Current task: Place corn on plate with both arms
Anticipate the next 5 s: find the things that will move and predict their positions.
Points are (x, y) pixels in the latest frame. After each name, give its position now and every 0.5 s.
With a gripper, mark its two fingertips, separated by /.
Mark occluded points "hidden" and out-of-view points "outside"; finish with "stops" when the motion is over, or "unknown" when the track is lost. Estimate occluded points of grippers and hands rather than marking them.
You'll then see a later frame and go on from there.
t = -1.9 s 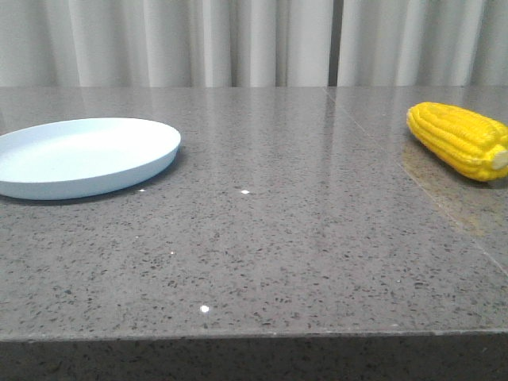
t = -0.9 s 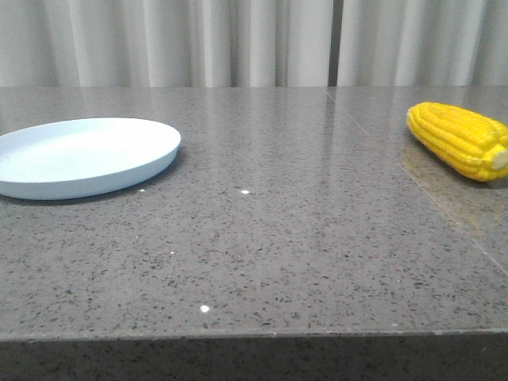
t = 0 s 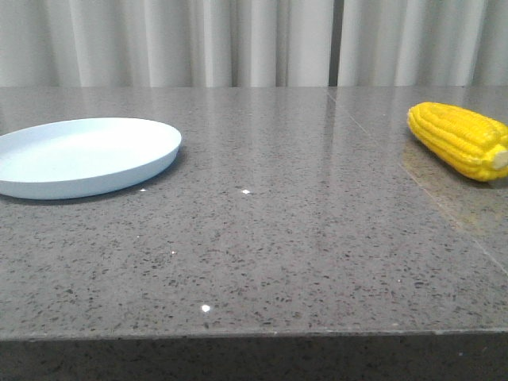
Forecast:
light blue plate: (77, 157) (77, 157) (77, 157) (77, 157) (89, 155) (102, 153) (157, 107) (258, 154) (260, 159) stops
robot's left gripper: outside outside outside outside outside/(13, 139) outside/(1, 152) (72, 89)/(74, 89) (170, 140)/(172, 140) (120, 101)/(159, 89) outside outside

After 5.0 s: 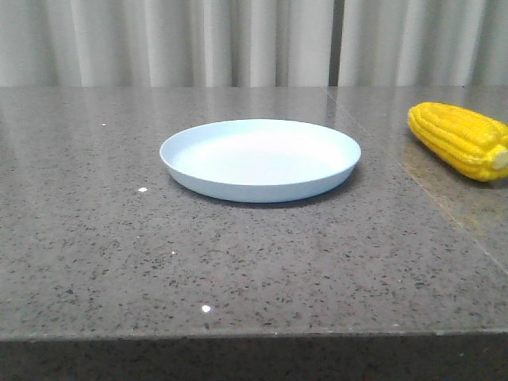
yellow corn cob: (463, 141) (463, 141) (463, 141) (462, 141) (460, 141) (463, 87) (326, 74) (292, 121) (279, 143) (282, 142) (284, 142)
robot's right gripper: outside outside outside (498, 52)/outside (426, 135)/(485, 145) (443, 98)/(483, 106) (309, 43)/(350, 55) (265, 116)/(307, 124) (257, 140)/(300, 146) (252, 83)/(318, 93) (393, 29)/(434, 33)

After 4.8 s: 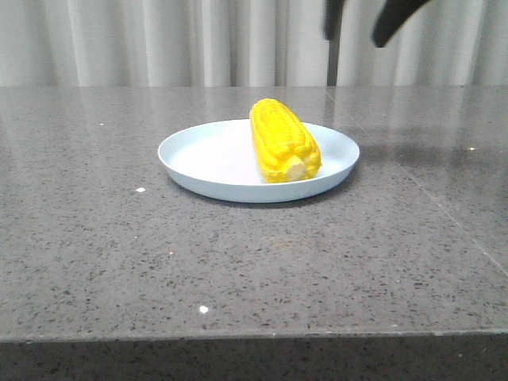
robot's right gripper: (336, 29)/(380, 37) outside outside outside outside outside outside outside outside outside outside

